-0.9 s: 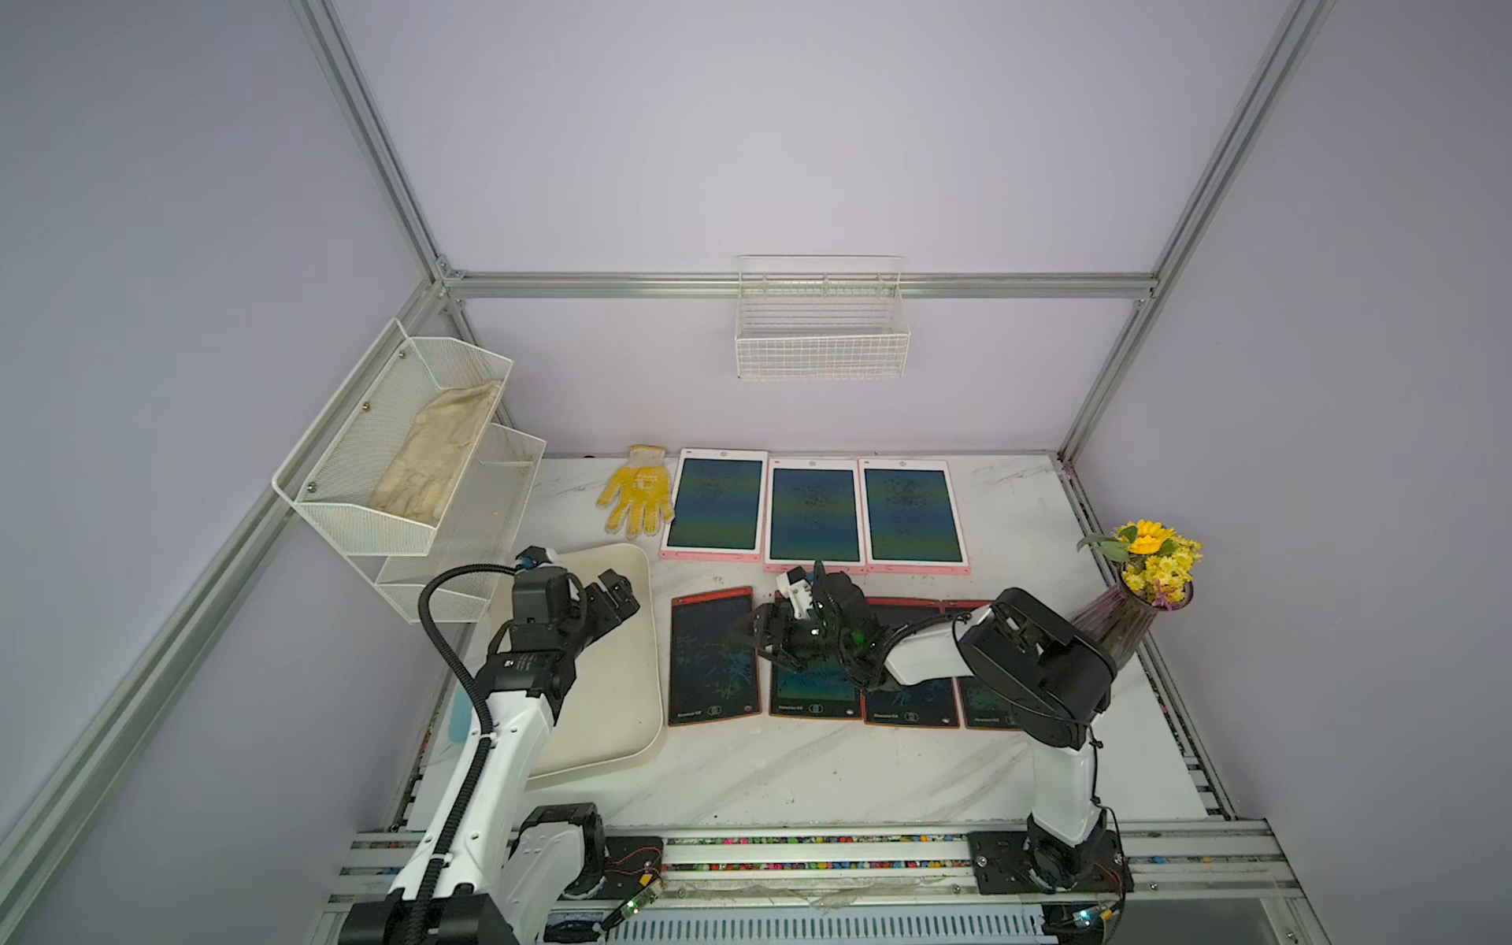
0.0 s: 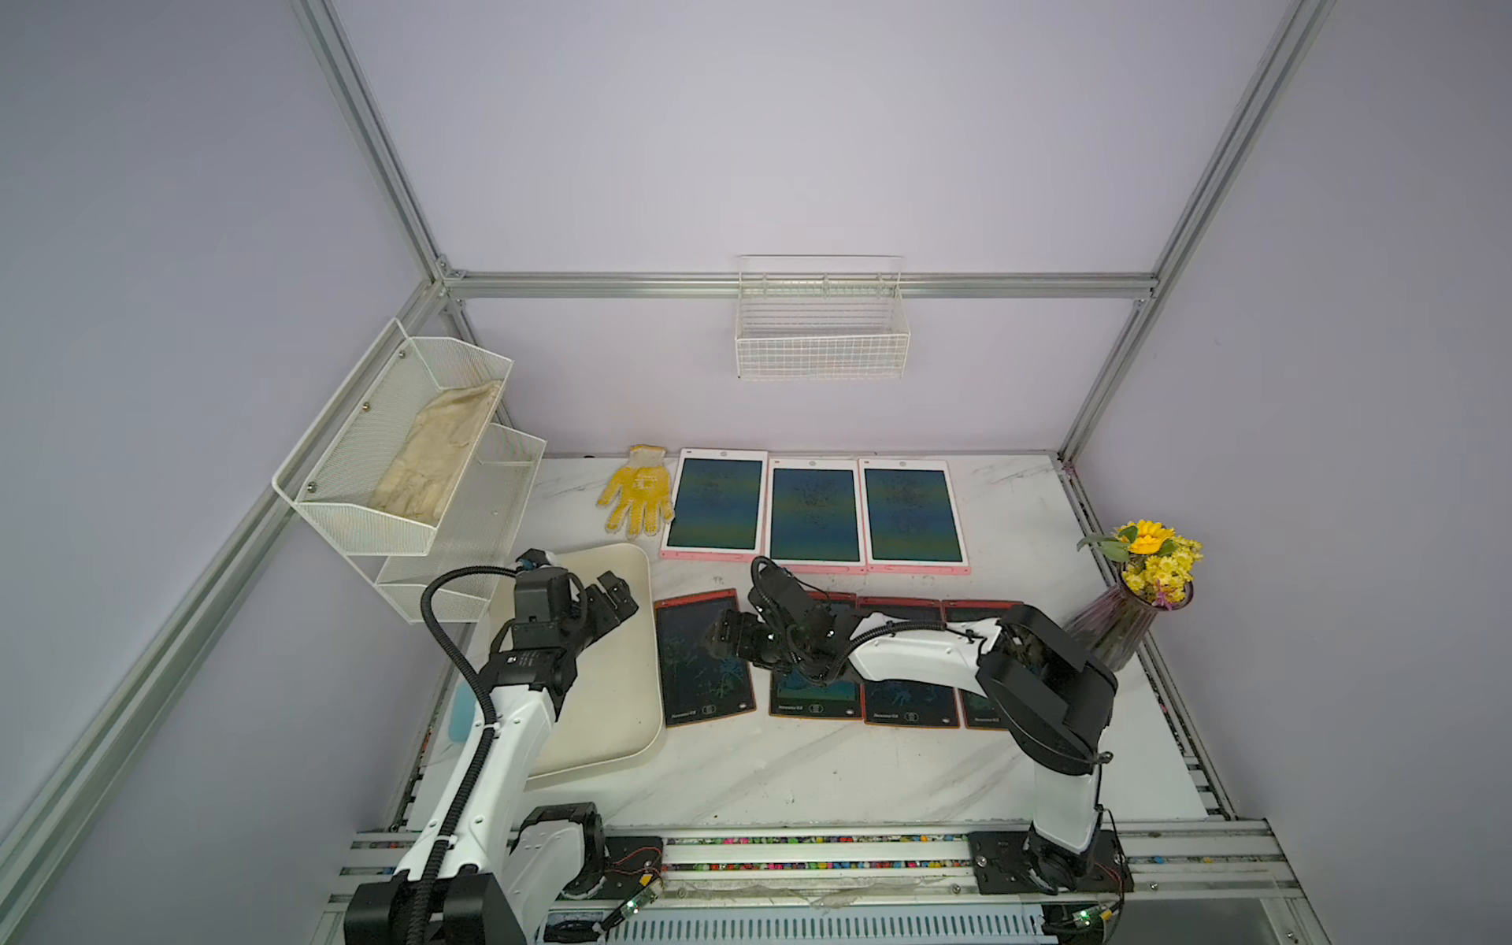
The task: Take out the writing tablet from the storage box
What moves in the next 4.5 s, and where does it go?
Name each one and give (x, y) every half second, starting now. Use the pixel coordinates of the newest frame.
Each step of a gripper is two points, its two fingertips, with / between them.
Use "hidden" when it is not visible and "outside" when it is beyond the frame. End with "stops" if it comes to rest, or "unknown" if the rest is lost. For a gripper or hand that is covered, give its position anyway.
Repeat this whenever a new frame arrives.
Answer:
robot's left gripper: (575, 619)/(624, 585) (576, 630)/(624, 595) (619, 642)/(664, 612) (622, 664)/(657, 645) (584, 661)/(638, 632) (556, 582)/(611, 555) (551, 585)/(611, 571) (577, 578)/(634, 575) stops
robot's right gripper: (704, 636)/(750, 650) (695, 631)/(746, 641) (734, 601)/(784, 610) (804, 535)/(856, 548) (833, 526)/(889, 532) (906, 483)/(967, 494) (952, 487)/(1010, 500) (965, 510)/(1022, 517) stops

